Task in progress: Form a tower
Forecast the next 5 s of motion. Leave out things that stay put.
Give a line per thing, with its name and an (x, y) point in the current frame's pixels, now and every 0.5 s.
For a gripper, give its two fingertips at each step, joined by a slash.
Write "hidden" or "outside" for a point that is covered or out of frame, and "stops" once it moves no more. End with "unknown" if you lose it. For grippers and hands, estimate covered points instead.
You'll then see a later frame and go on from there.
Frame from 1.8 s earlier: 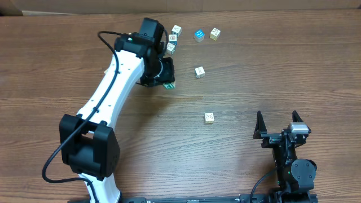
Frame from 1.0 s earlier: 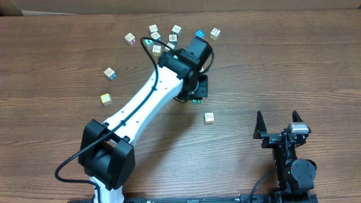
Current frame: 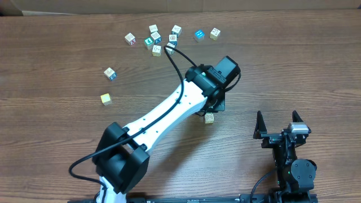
robot's left gripper: (206, 106)/(211, 106) (206, 108)/(211, 108) (208, 108)/(213, 107) (207, 110)/(211, 109) (205, 113)/(210, 113) (206, 113)/(211, 112) (206, 113)/(211, 112) (205, 113)/(212, 112) (206, 114)/(212, 113) (203, 115)/(215, 114) (202, 116)/(216, 114)

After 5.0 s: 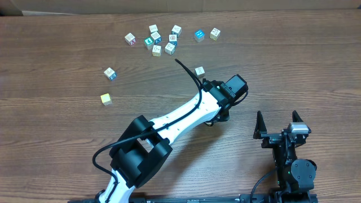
robot's left gripper: (202, 116)/(216, 114) (202, 117)/(215, 116) (203, 118)/(214, 117) (203, 118)/(213, 117) (205, 117)/(212, 117) (202, 118)/(215, 117) (199, 101)/(219, 99) (139, 82)/(163, 73) (90, 89)/(112, 74) (83, 91)/(103, 75) (83, 91)/(103, 75)

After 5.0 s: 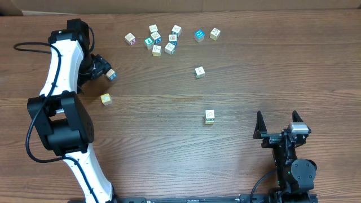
robot's right gripper: (260, 112)/(292, 111) (260, 112)/(292, 111) (260, 112)/(292, 111) (260, 112)/(292, 111) (260, 112)/(292, 111) (260, 112)/(292, 111) (258, 114)/(287, 114) (278, 108)/(313, 105) (269, 80)/(303, 78) (258, 51)/(291, 55) (252, 48)/(284, 53)

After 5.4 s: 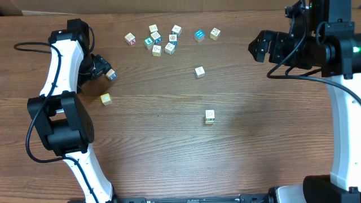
robot's right gripper: (250, 48)/(281, 53) (242, 54)/(264, 58) (243, 58)/(247, 59) (232, 55)/(254, 58) (230, 56)/(253, 62) (221, 59)/(244, 64) (193, 71)/(216, 70) (181, 75)/(204, 73) (171, 77)/(194, 74) (157, 82)/(180, 78) (157, 82)/(181, 77)

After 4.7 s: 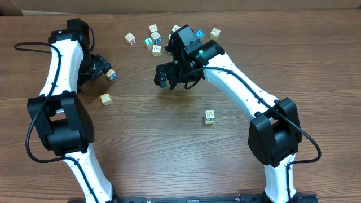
robot's left gripper: (83, 90)/(103, 74) (82, 91)/(103, 74) (50, 104)/(67, 84) (39, 111)/(55, 89) stops
robot's right gripper: (157, 82)/(181, 77) (157, 82)/(181, 77) (157, 82)/(181, 77) (157, 82)/(181, 77) (157, 82)/(181, 77) (141, 62)/(164, 61) (110, 75)/(133, 66) (107, 80)/(128, 69) (112, 87)/(131, 77) (115, 93)/(133, 83) (109, 99)/(128, 88)

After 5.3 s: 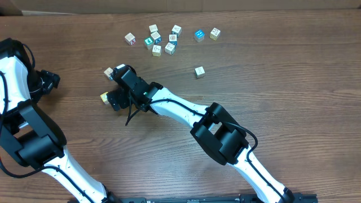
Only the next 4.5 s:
robot's right gripper: (111, 99)/(131, 88) (110, 99)/(131, 88) (110, 99)/(131, 88) (100, 93)/(120, 81) (96, 91)/(117, 79) (100, 94)/(119, 83) (101, 94)/(118, 84) (102, 95)/(119, 84) (102, 96)/(117, 86) (102, 99)/(116, 89)

